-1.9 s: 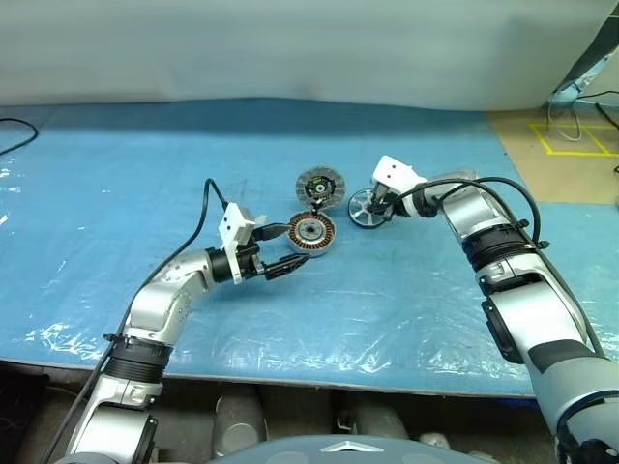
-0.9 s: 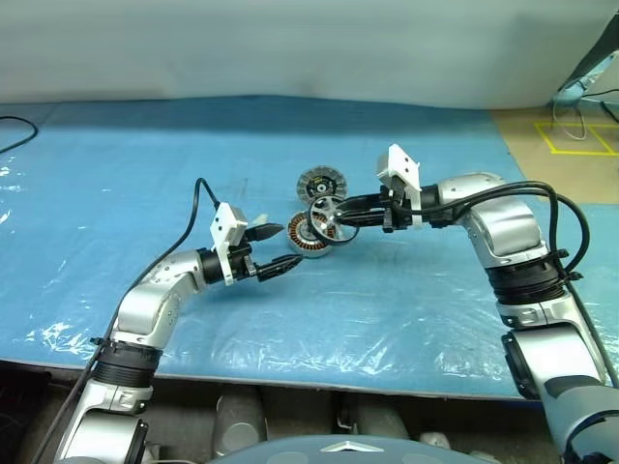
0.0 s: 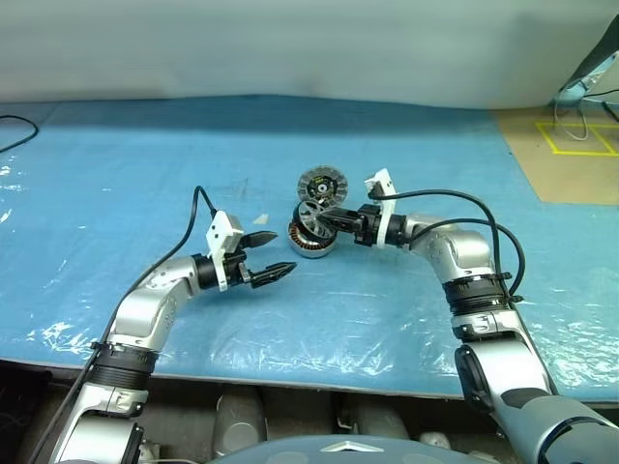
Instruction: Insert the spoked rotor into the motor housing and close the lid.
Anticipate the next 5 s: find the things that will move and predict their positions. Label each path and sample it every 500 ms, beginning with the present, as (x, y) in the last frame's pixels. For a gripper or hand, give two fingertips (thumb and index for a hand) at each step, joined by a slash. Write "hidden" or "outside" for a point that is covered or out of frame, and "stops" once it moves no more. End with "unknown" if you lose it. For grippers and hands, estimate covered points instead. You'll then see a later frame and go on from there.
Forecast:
spoked metal rotor: (315, 220) (313, 222) (310, 230) (310, 231) (312, 232) (316, 232) (321, 231) stops
round silver motor lid: (322, 188) (321, 187) (321, 187) (321, 187) (322, 188) (326, 188) (333, 188) (340, 195) (341, 224) (341, 232) (339, 229)
left gripper: (278, 234)/(297, 263) (280, 236)/(299, 266) (280, 236)/(299, 266) (265, 213)/(289, 237) (257, 171)/(284, 184) (275, 149)/(295, 153) (311, 155)/(315, 156) (327, 168)/(331, 170) (328, 211)/(332, 217) (326, 226)/(329, 234) (300, 236)/(302, 246)
right gripper: (316, 218)/(319, 214) (315, 217)/(318, 213) (311, 218)/(317, 210) (305, 224)/(308, 219) (309, 216)/(312, 213) (327, 220)/(330, 217) (352, 243)/(355, 241) (355, 247)/(358, 246) (374, 243)/(377, 241) (377, 239)/(380, 237) (373, 233)/(376, 230)

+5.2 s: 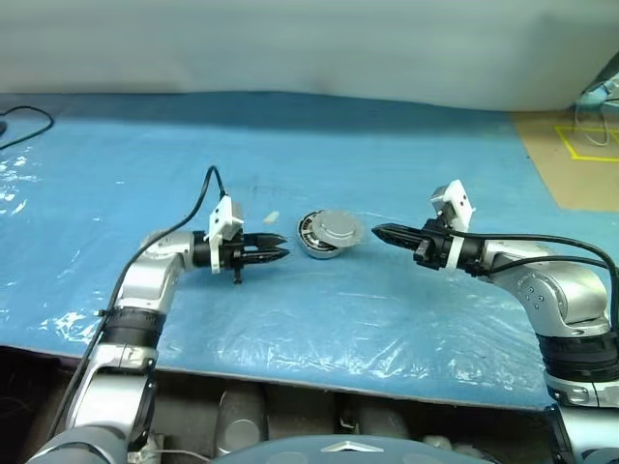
round silver motor lid: (338, 228) (336, 228) (338, 228) (336, 225) (326, 188) (329, 190) (325, 189) (322, 192) (317, 228) stops
left gripper: (287, 240)/(289, 251) (286, 243)/(291, 254) (286, 234)/(292, 245) (282, 235)/(288, 246) (286, 230)/(292, 242) (285, 229)/(291, 241) (282, 225)/(288, 236) stops
right gripper: (371, 230)/(374, 227) (363, 244)/(370, 234) (340, 236)/(361, 213) (348, 247)/(368, 223) (351, 249)/(370, 225) (347, 235)/(367, 213) (359, 173)/(365, 167) (312, 169)/(316, 166) (306, 223)/(309, 220) (303, 229)/(307, 226) (305, 239)/(317, 218)
human hand: outside outside (520, 242)/(501, 222) (343, 251)/(295, 215) (318, 171)/(299, 194) (399, 173)/(393, 160) outside outside outside outside outside

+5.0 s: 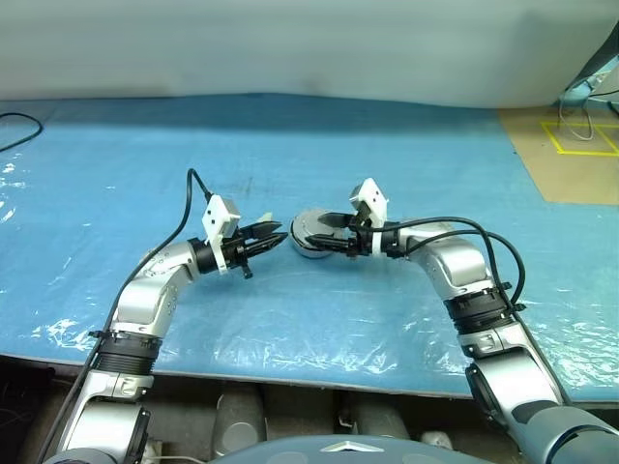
round motor housing with copper coils: (314, 235) (314, 235) (313, 235) (311, 236) (308, 236) (307, 237) (306, 238) (306, 241) (314, 257) stops
round silver motor lid: (316, 228) (316, 229) (315, 229) (311, 230) (308, 231) (307, 232) (306, 233) (306, 236) (314, 252) stops
left gripper: (282, 224)/(288, 234) (283, 225)/(289, 235) (283, 225)/(289, 235) (281, 225)/(287, 235) (279, 224)/(286, 234) (279, 224)/(285, 234) (279, 224)/(285, 234) (280, 225)/(287, 233) (285, 229)/(292, 237) (291, 239)/(296, 245) (296, 249)/(301, 253)
right gripper: (305, 239)/(317, 218) (304, 242)/(320, 215) (303, 245)/(321, 213) (302, 239)/(317, 213) (300, 241)/(314, 215) (298, 241)/(311, 216) (295, 241)/(311, 217) (296, 243)/(311, 219) (307, 260)/(318, 232) stops

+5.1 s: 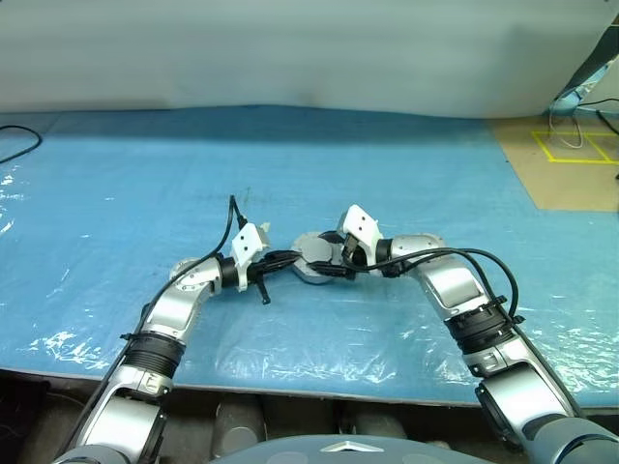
round motor housing with copper coils: (316, 259) (318, 260) (319, 260) (320, 260) (319, 259) (316, 260) (314, 261) (314, 262) (309, 259) (302, 245) (296, 215)
round silver motor lid: (316, 254) (318, 254) (319, 254) (320, 254) (319, 254) (316, 255) (314, 257) (313, 257) (308, 255) (302, 238) (296, 209)
left gripper: (298, 252)/(302, 255) (299, 251)/(303, 254) (300, 250)/(304, 253) (301, 249)/(305, 252) (299, 250)/(302, 253) (295, 248)/(298, 251) (293, 246)/(297, 249) (292, 246)/(296, 249) (286, 241)/(290, 245) (269, 218)/(272, 224) (261, 197)/(256, 207)
right gripper: (307, 265)/(318, 235) (314, 266)/(324, 245) (325, 260)/(331, 257) (334, 252)/(337, 264) (336, 242)/(337, 256) (333, 241)/(334, 256) (330, 243)/(332, 258) (328, 244)/(330, 258) (322, 239)/(324, 255) (318, 223)/(319, 242) (314, 196)/(315, 213)

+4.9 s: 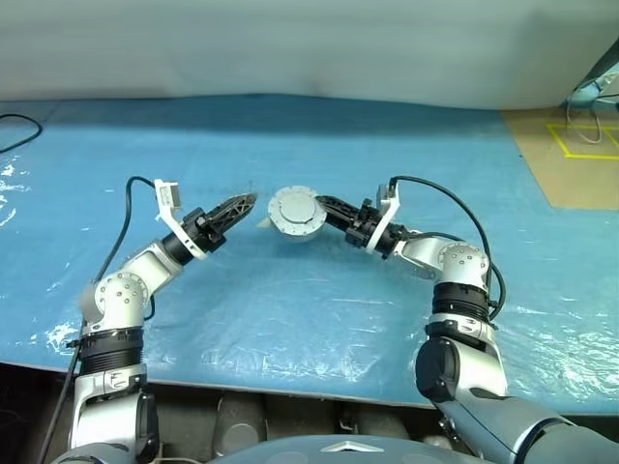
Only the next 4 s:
round motor housing with copper coils: (297, 217) (293, 211) (287, 216) (286, 215) (276, 207) (266, 195) (233, 203) (240, 204) (233, 206)
round silver motor lid: (297, 210) (292, 205) (286, 210) (285, 209) (276, 200) (266, 188) (233, 197) (240, 198) (232, 199)
left gripper: (257, 194)/(252, 205) (275, 206)/(270, 218) (297, 198)/(289, 214) (302, 200)/(294, 216) (290, 190)/(283, 207) (280, 176)/(273, 193) (244, 187)/(242, 204) (256, 184)/(249, 203) (214, 179)/(182, 183)
right gripper: (315, 197)/(316, 215) (310, 189)/(312, 208) (305, 194)/(307, 212) (304, 194)/(306, 212) (303, 189)/(307, 205) (306, 180)/(310, 195) (309, 189)/(315, 198) (307, 196)/(312, 205) (302, 202)/(308, 210)

